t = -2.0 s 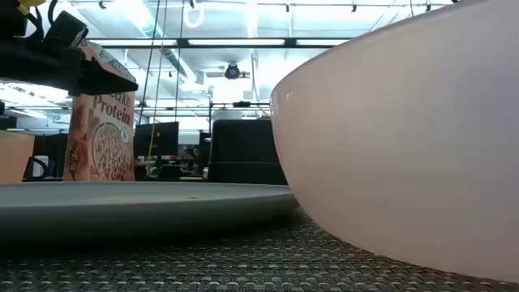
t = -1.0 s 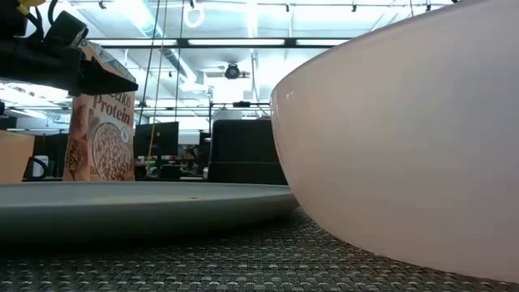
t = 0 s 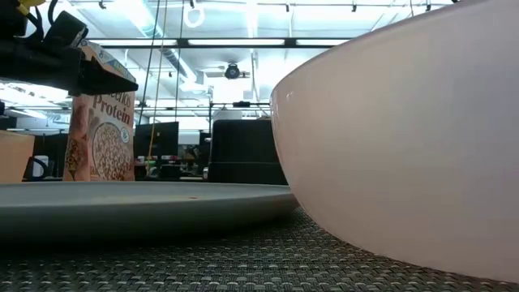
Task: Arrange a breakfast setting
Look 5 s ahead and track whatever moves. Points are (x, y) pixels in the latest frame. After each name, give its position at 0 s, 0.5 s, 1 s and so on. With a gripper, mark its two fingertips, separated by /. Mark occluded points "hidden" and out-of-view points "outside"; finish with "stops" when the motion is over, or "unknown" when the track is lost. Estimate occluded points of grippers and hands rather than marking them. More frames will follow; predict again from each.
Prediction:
robot's left gripper: (137, 86)/(137, 85) (137, 86)/(137, 86) (138, 78)/(138, 76) (137, 50)/(137, 45) outside outside (73, 26)/(79, 11) (58, 55)/(75, 50) (59, 92)/(82, 91) (63, 94)/(91, 88) (76, 92)/(104, 92)
robot's right gripper: (386, 64)/(386, 65) (386, 64)/(386, 65) (379, 66)/(379, 68) (387, 40)/(387, 41) stops

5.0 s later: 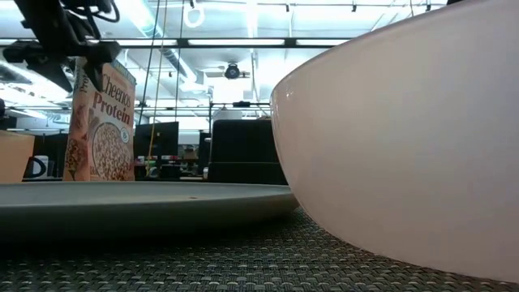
Cheerios Protein cereal box: (101, 122) (101, 122) (103, 122) (103, 121) (103, 117) (110, 82) (159, 18) (179, 4) (165, 6) (151, 10) (161, 10)
robot's left gripper: (76, 92)/(104, 92) (74, 126)/(104, 124) (85, 135)/(110, 134) (83, 144)/(101, 144) (89, 139)/(92, 139) (93, 101)/(93, 101) (139, 8)/(139, 8) outside outside outside outside
robot's right gripper: (389, 39)/(389, 40) (389, 38)/(389, 39) (389, 38)/(389, 39) (389, 38)/(389, 39) (389, 38)/(389, 38) (388, 36)/(388, 37) (385, 44)/(385, 44) (374, 30)/(373, 31) outside outside outside

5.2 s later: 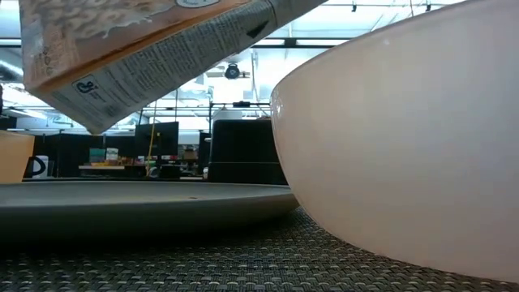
Cheerios Protein cereal box: (170, 8) (215, 28) (217, 31) (217, 29) (225, 35) (232, 41) (239, 47) (238, 46) (236, 44) (233, 43) (230, 41)
robot's left gripper: outside outside outside outside outside outside (106, 71)/(90, 50) (84, 87)/(37, 51) (115, 100)/(83, 77) (98, 78)/(28, 38) (109, 69)/(45, 28)

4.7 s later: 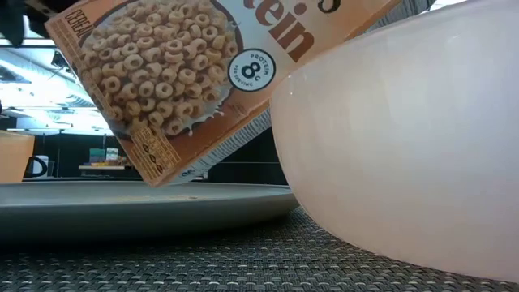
Cheerios Protein cereal box: (231, 42) (230, 41) (234, 41) (235, 41) (216, 36) (169, 17) (143, 7) (157, 5) (190, 3) (211, 2) (251, 2)
robot's left gripper: (98, 76)/(23, 40) (114, 67)/(56, 24) (127, 86)/(78, 50) (126, 83)/(93, 53) (109, 68)/(85, 47) (83, 35)/(53, 9) (62, 4)/outside outside outside outside outside

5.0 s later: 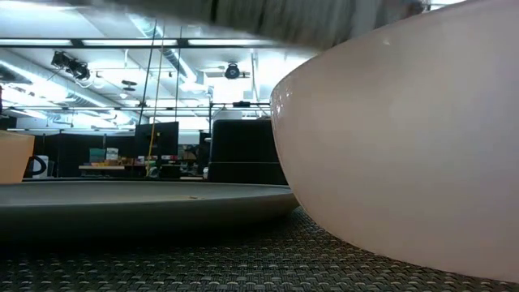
Cheerios Protein cereal box: (251, 2) (316, 2) (382, 2) (391, 2) (315, 2) (284, 2) (271, 2) (268, 2) (318, 2) (280, 2) (229, 2)

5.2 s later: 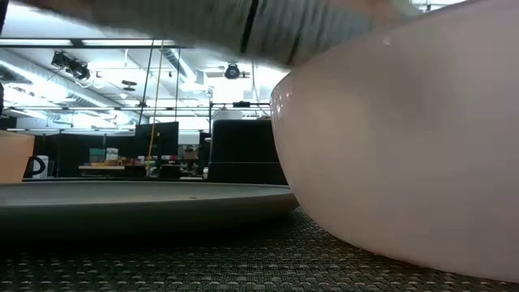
Cheerios Protein cereal box: (219, 2) (211, 3) (239, 2) (255, 2) (278, 2) (276, 2) (276, 2) (270, 2) (259, 2) (260, 2) (300, 2)

